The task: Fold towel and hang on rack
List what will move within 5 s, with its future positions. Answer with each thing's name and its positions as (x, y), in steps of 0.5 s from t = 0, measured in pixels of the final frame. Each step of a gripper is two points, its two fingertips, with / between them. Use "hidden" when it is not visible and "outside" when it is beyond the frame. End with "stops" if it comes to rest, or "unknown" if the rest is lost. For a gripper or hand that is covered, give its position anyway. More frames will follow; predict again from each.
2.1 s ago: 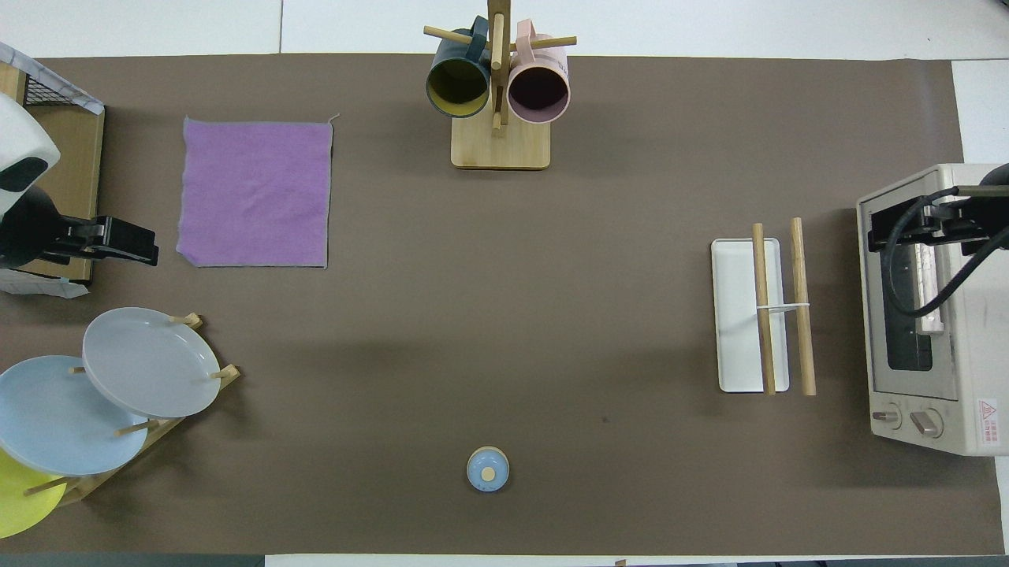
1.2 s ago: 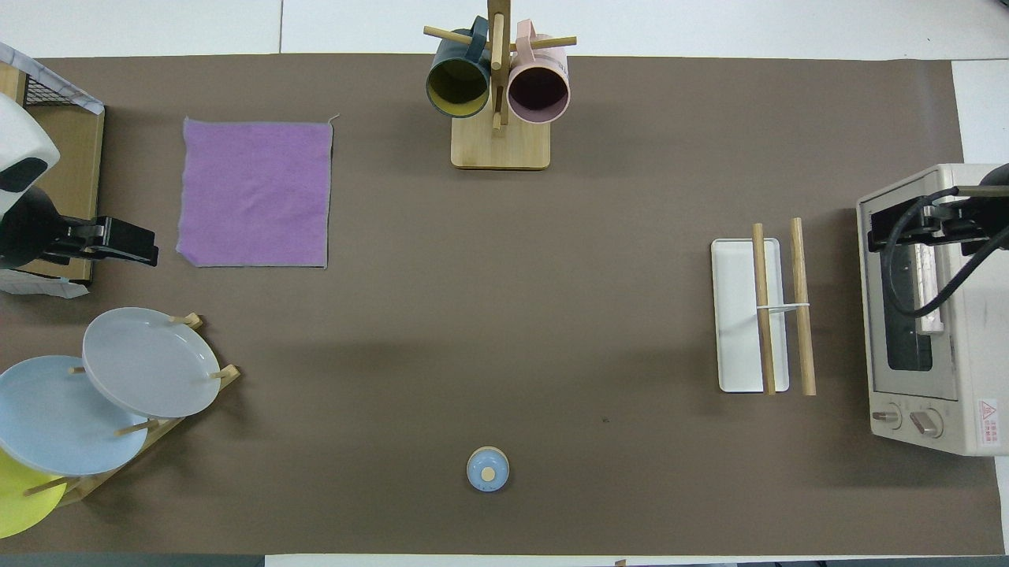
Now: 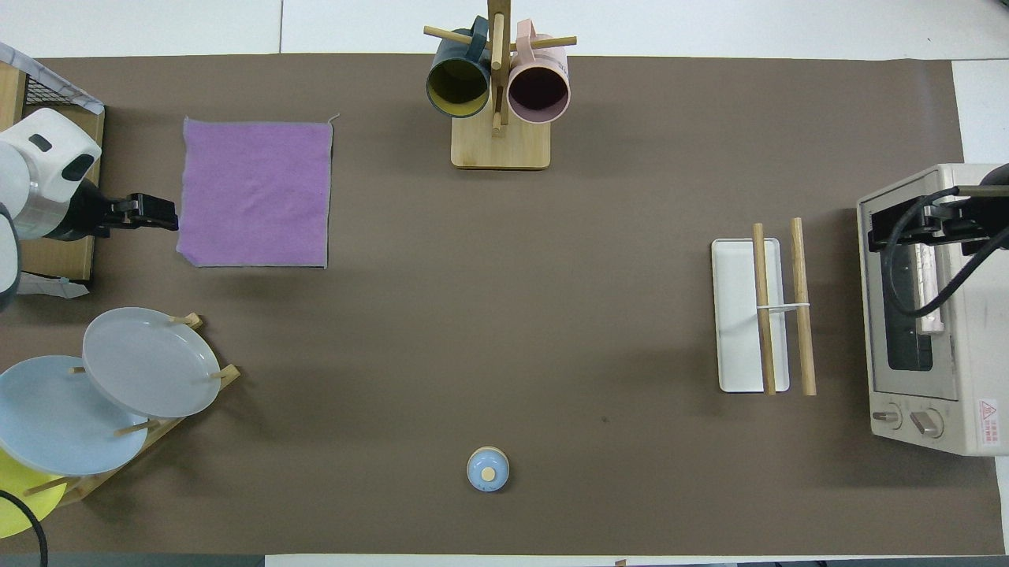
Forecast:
purple and grey towel: (255, 192) (255, 192) (255, 192) (255, 192) (255, 192) (255, 192) (255, 192) (256, 192) (258, 192) (290, 198) (301, 206)
robot's left gripper: (181, 218)/(123, 228) (198, 223)/(150, 238) (193, 231)/(161, 249) (194, 240)/(170, 254) (186, 244)/(169, 253) (184, 245)/(171, 252) (186, 246)/(181, 249) (184, 247)/(183, 248) (184, 231)/(184, 231) (303, 250)/(302, 249) (312, 262)/(307, 261)

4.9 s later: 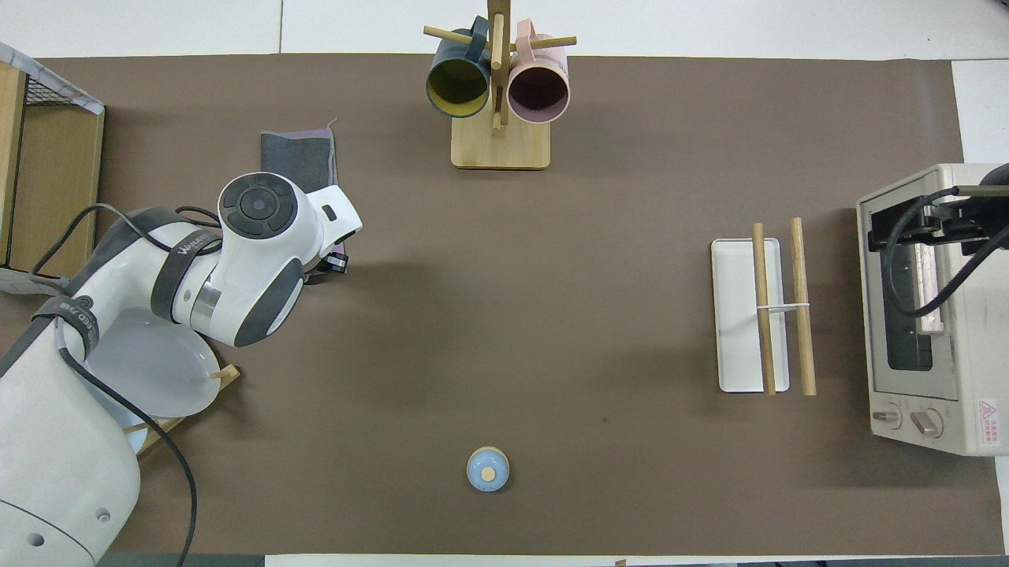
purple and grey towel: (301, 206) (301, 206) (301, 206) (301, 206) (301, 206) (302, 206) (301, 204) (289, 210) (309, 237) (358, 230) (381, 233)
robot's left gripper: (310, 263)/(309, 263) (319, 254)/(279, 253) (275, 234)/(224, 242) (295, 236)/(252, 247) (295, 237)/(262, 246) (288, 243)/(277, 246) (281, 244)/(280, 244) (267, 219)/(266, 220) (308, 208)/(307, 210) (348, 200)/(348, 202) (364, 201)/(364, 203)
robot's right gripper: (963, 245)/(875, 242) (963, 245)/(875, 242) (955, 254)/(868, 253) (913, 264)/(832, 269) (883, 277)/(808, 267) (778, 277)/(726, 228) (671, 274)/(638, 210) (596, 275)/(583, 202) (509, 283)/(512, 208) (441, 307)/(450, 232) (420, 310)/(429, 234)

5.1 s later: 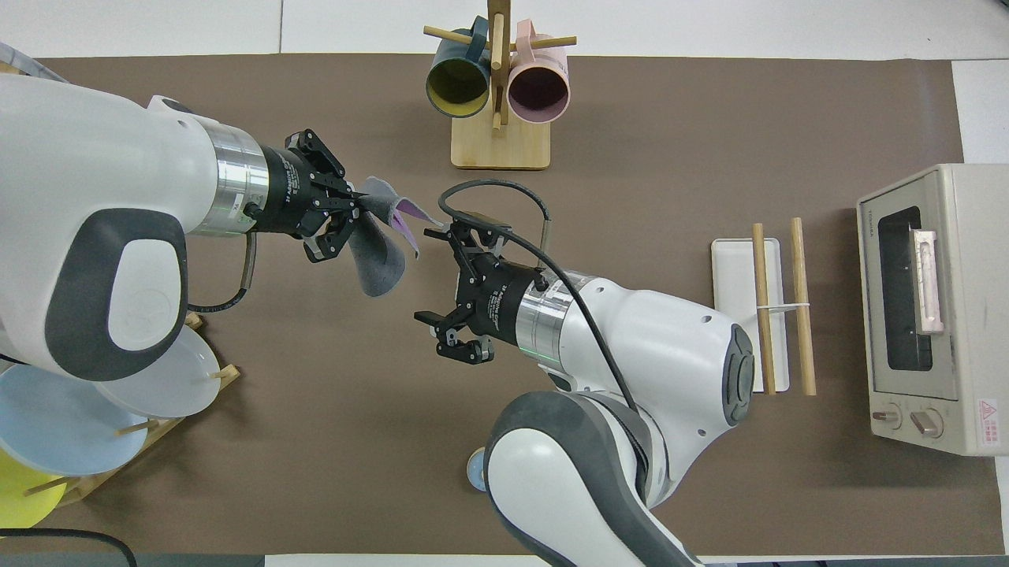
purple and grey towel: (385, 233) (391, 240) (393, 244) (394, 246) (393, 247) (396, 244) (475, 281) (621, 317) (725, 317) (772, 312) (791, 312)
robot's left gripper: (365, 202)/(366, 204) (374, 213)/(375, 215) (375, 214)/(375, 216) (377, 215)/(377, 217) (377, 215)/(377, 216) (374, 198)/(380, 220) (333, 153)/(338, 231) (227, 146)/(201, 214) (174, 186)/(108, 220) (141, 235)/(58, 245) (144, 275)/(59, 282)
robot's right gripper: (416, 305)/(424, 229) (414, 263)/(426, 186) (414, 254)/(426, 178) (398, 240)/(406, 176) (396, 212)/(396, 208) (396, 214)/(396, 212) (483, 268)/(482, 266) (659, 294)/(658, 293) (775, 296)/(773, 296) (823, 298)/(821, 297) (857, 316)/(855, 316)

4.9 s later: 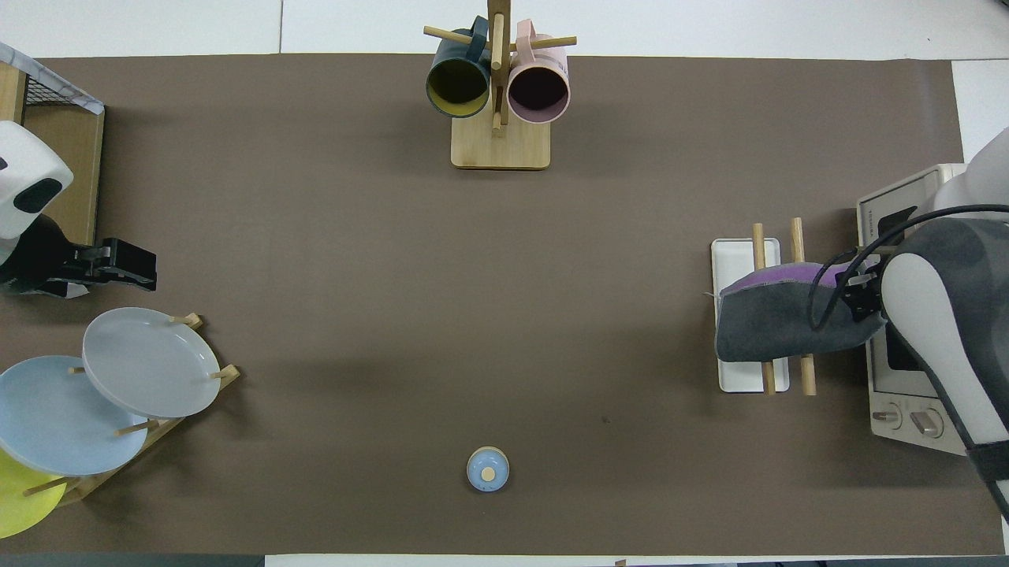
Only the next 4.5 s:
purple and grey towel: (791, 312) (791, 313) (792, 314) (773, 316) stops
robot's left gripper: (146, 279)/(62, 286) (134, 252)/(47, 259) stops
robot's right gripper: (858, 314)/(856, 314) (860, 320)/(858, 320) (868, 324)/(862, 324) (910, 310)/(846, 314) (976, 281)/(888, 287) (968, 275)/(883, 277) stops

